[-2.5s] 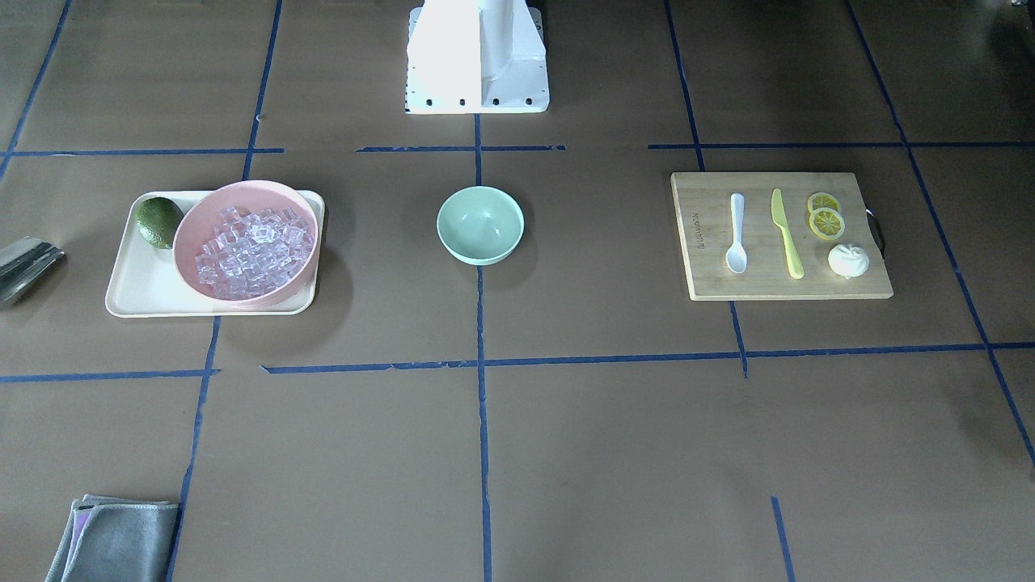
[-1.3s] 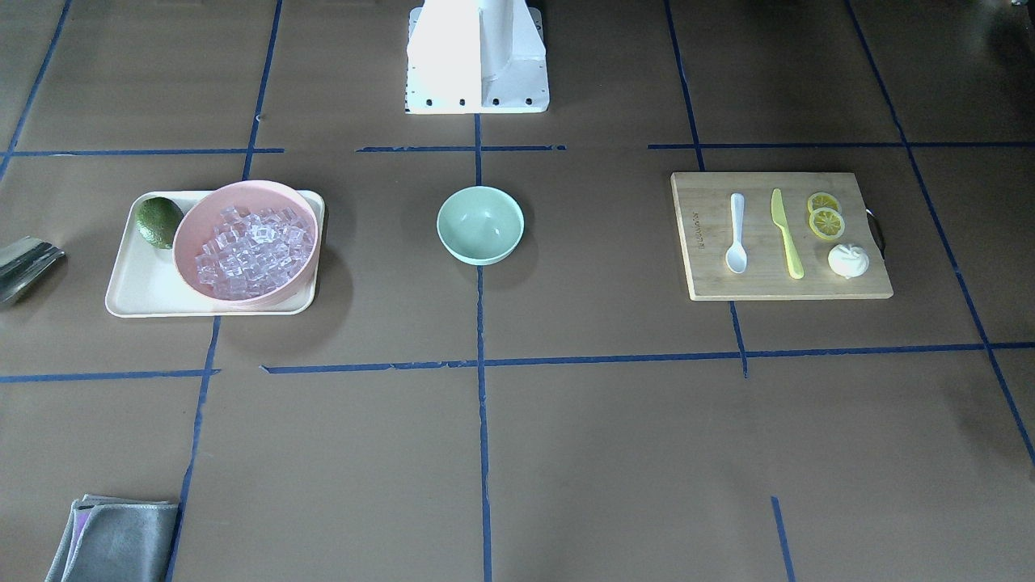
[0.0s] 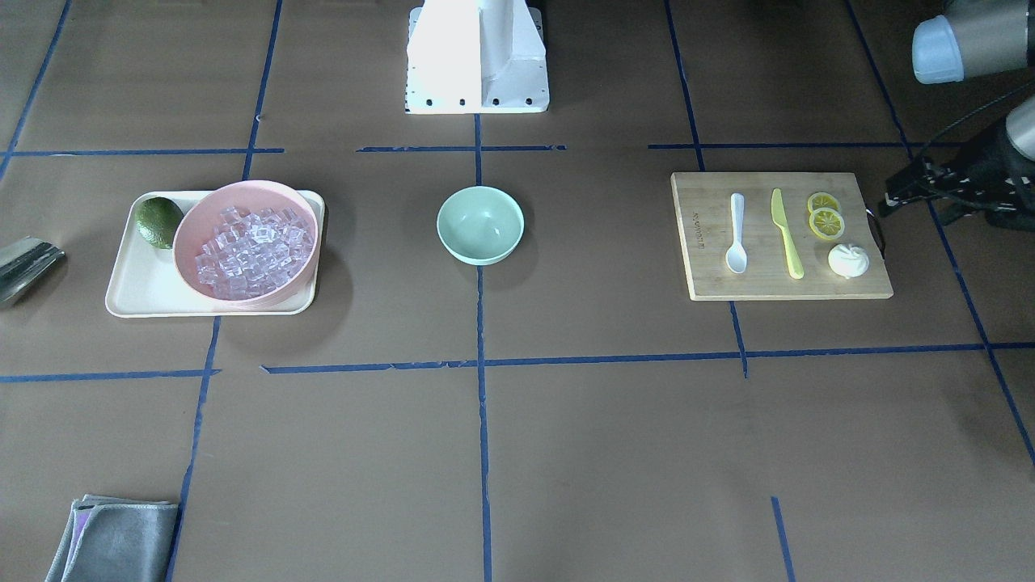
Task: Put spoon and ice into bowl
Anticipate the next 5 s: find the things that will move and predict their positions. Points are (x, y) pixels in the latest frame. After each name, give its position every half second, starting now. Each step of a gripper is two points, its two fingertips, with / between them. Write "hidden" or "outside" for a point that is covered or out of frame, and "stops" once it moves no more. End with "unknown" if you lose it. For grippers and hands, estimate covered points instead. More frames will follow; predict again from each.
white plastic spoon: (737, 234) (737, 234) (737, 234) (737, 234) (737, 234) (737, 234) (737, 233) (732, 219) (682, 204) (574, 187) (502, 184)
robot's left gripper: (936, 221)/(880, 213) (843, 229)/(790, 226) (788, 229)/(736, 226) (759, 229)/(712, 227) (759, 234)/(717, 233) (753, 236)/(718, 234) (743, 236)/(727, 236) (736, 224)/(728, 223) (698, 203)/(689, 203) (573, 177)/(564, 177) (492, 185)/(483, 185)

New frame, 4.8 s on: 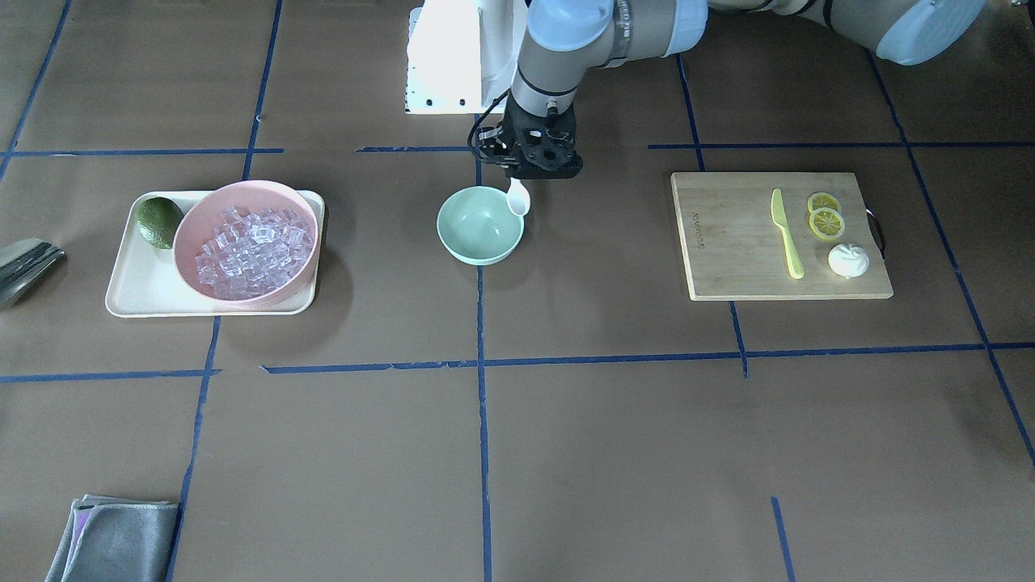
white plastic spoon: (517, 178) (486, 191) (481, 206) stops
clear ice cube: (265, 233) (265, 233) (265, 233) (265, 233) (265, 233) (265, 233) (265, 233) (265, 233) (267, 229) (272, 222) (347, 208)
robot's left gripper: (518, 175)/(509, 175) (483, 192)/(474, 192) (483, 192)/(465, 191) (514, 198)/(458, 198) (588, 200)/(528, 198) (680, 188)/(615, 183) (694, 187)/(629, 182) (700, 183)/(635, 178) (701, 181)/(636, 177) (703, 179)/(638, 174) (746, 177)/(681, 165)
robot's right gripper: outside outside (22, 215)/outside (97, 220)/(34, 229) (217, 230)/(152, 236) (280, 227)/(218, 230) (289, 233)/(230, 234) (291, 234)/(238, 235) (279, 237)/(255, 237) (282, 229)/(265, 230) (344, 211)/(327, 213)

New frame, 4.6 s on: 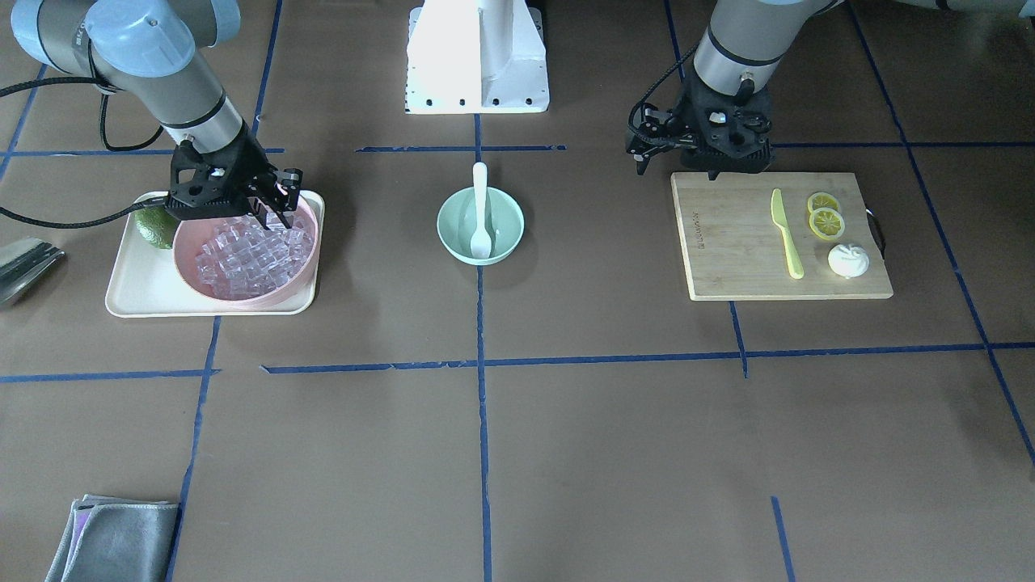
clear ice cube: (273, 220) (370, 205) (443, 202) (473, 212) (474, 227) (475, 242) stops
robot's left gripper: (707, 177)/(642, 172) (768, 178)/(704, 165) (850, 177)/(781, 169) (895, 168)/(826, 161) (924, 166)/(854, 156) (1012, 171)/(939, 162) outside/(1019, 188) outside/(1033, 187) outside stops
robot's right gripper: (289, 225)/(271, 226) (373, 205)/(356, 208) (469, 209)/(452, 212) (484, 213)/(466, 215) (502, 204)/(444, 213) (408, 218)/(341, 228) (168, 254)/(89, 272) outside outside outside outside

